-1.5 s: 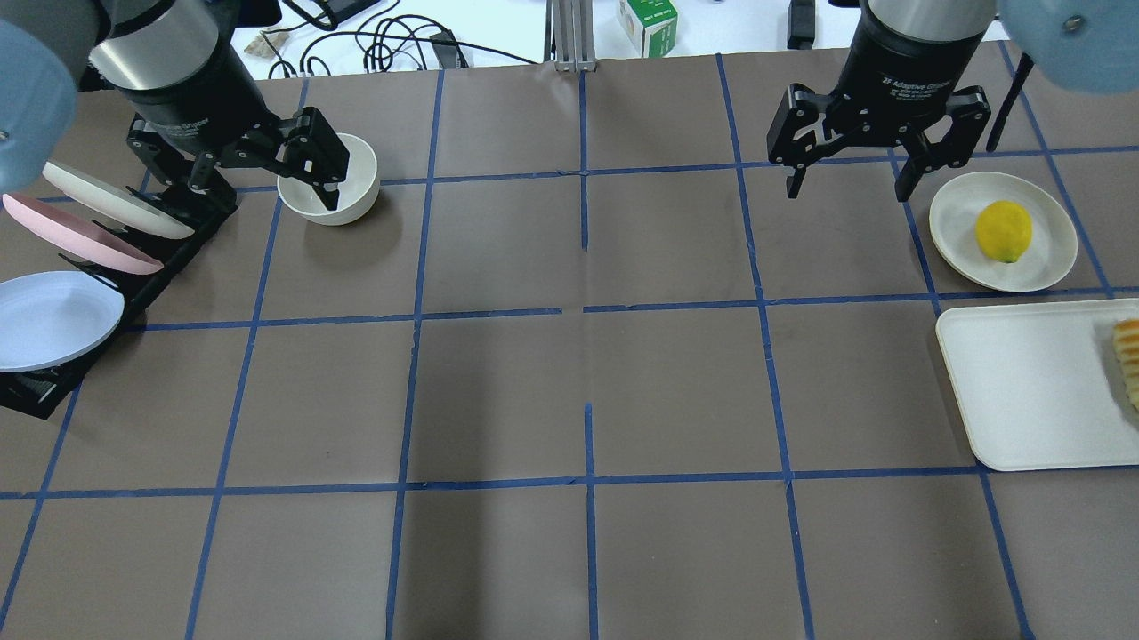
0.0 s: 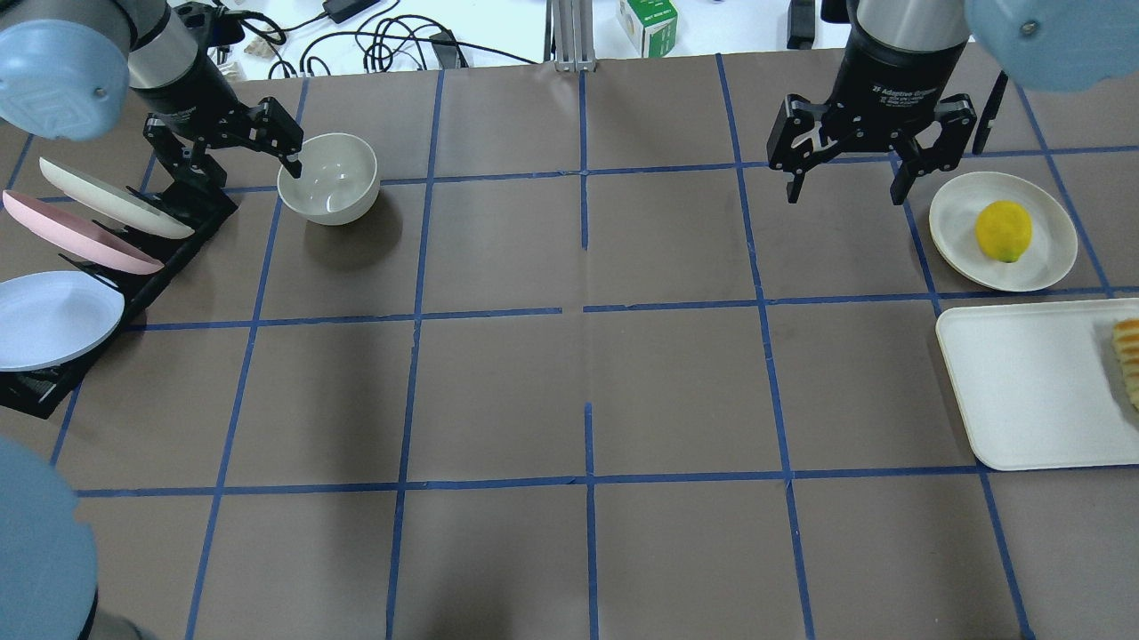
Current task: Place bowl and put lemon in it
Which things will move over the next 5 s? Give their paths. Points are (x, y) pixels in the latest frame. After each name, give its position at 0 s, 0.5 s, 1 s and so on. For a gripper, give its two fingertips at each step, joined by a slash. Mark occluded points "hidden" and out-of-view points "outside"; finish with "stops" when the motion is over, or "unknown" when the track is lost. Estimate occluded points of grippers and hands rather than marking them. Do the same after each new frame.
white bowl: (329, 178) (329, 178) (329, 178) (333, 178) (342, 178) (400, 179) (556, 240) (578, 269) (586, 275) stops
yellow lemon: (1002, 231) (1002, 231) (1002, 231) (1002, 231) (1004, 232) (1015, 234) (1027, 209) (1004, 201) (861, 190) (743, 194) (637, 212)
robot's left gripper: (228, 179)/(290, 171) (246, 189)/(300, 182) (283, 201)/(314, 195) (299, 200)/(299, 200) (299, 190)/(299, 190) (407, 211)/(407, 211) (518, 264)/(518, 264) (541, 295)/(541, 295) (527, 285)/(539, 282) (416, 235)/(473, 228) (274, 184)/(353, 186)
robot's right gripper: (827, 187)/(920, 189) (965, 186)/(1043, 182) (978, 208)/(1044, 200) (975, 218)/(1036, 207) (971, 228)/(1028, 218) (1001, 227)/(1042, 218) (997, 201)/(1044, 196) (953, 193)/(1003, 193) (835, 181)/(887, 182) (707, 180)/(760, 182) (613, 206)/(660, 205)

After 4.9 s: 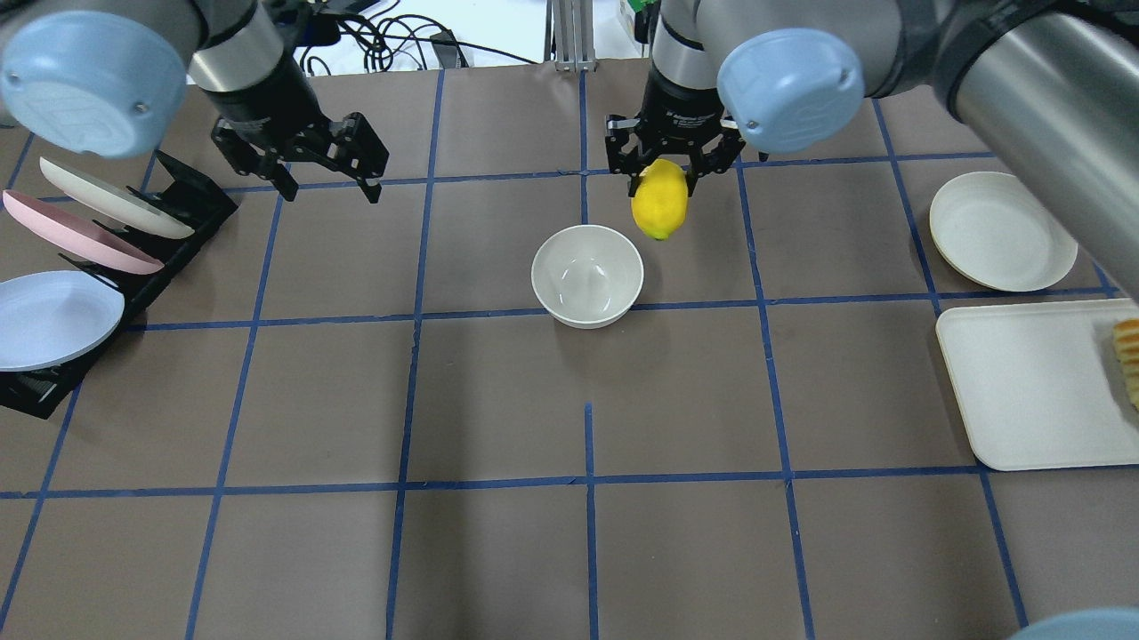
yellow lemon: (658, 199) (589, 242) (572, 262) (586, 274) (592, 289) stops
robot's left gripper: (300, 196)/(375, 197) (263, 198)/(345, 201) (267, 216)/(350, 217) (261, 211)/(345, 211) (251, 210)/(336, 212) stops
robot's right gripper: (634, 193)/(684, 193) (567, 240)/(610, 238) (550, 262)/(592, 261) (572, 279)/(612, 276) (574, 290)/(614, 287) (570, 281)/(619, 278) (596, 227)/(664, 227) (734, 166)/(815, 178) (790, 174)/(883, 186) (798, 189)/(896, 198) (785, 194)/(883, 200)

